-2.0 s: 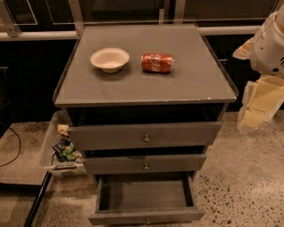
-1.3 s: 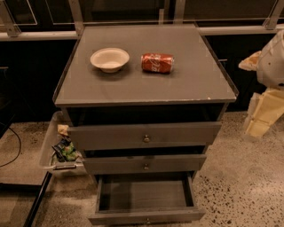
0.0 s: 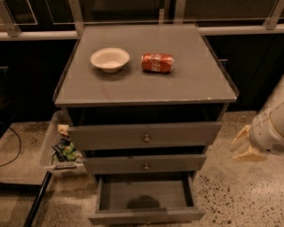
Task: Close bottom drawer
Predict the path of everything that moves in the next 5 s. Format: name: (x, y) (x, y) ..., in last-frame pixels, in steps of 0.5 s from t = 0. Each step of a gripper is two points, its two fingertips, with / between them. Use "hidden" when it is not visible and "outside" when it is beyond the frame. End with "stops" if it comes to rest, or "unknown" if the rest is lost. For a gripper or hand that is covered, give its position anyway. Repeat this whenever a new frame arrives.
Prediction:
robot gripper with yellow fingers: (230, 149)/(232, 158) (225, 155)/(226, 163) (207, 178)/(208, 182) (197, 188)/(198, 193) (193, 194)/(194, 199) (189, 199)/(189, 203) (184, 204)/(184, 207) (182, 205)/(183, 208) (182, 204)/(182, 208) (182, 203)/(182, 206) (185, 204)/(185, 207)

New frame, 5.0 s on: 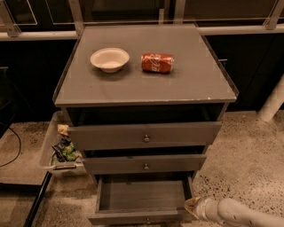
gray wooden drawer with brass knob: (146, 199) (146, 199) (146, 199) (146, 199) (146, 199) (146, 199) (146, 199) (146, 199) (146, 197) (145, 193) (145, 190)
robot gripper with yellow fingers: (185, 204)/(185, 207) (185, 206)/(186, 209) (185, 208)/(185, 211) (182, 212)/(182, 215) (178, 215)/(179, 219) (174, 218)/(175, 222) (174, 217)/(175, 221) (174, 217)/(175, 221) (174, 212)/(176, 224) (173, 205)/(175, 222) (171, 199)/(171, 206)

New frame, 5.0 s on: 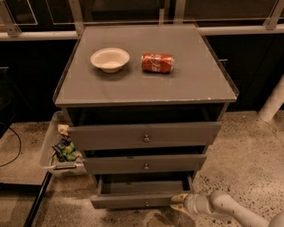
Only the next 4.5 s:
gray wooden drawer with brass knob: (145, 190) (145, 188) (144, 187) (144, 187) (144, 187) (144, 184) stops
robot gripper with yellow fingers: (171, 199)/(171, 206) (173, 195)/(173, 198) (173, 193)/(174, 196) (173, 192)/(173, 197) (172, 190)/(170, 200) (174, 183)/(171, 206) (184, 172)/(175, 200) (185, 174)/(177, 204) (188, 177)/(185, 214) (191, 179)/(190, 220)

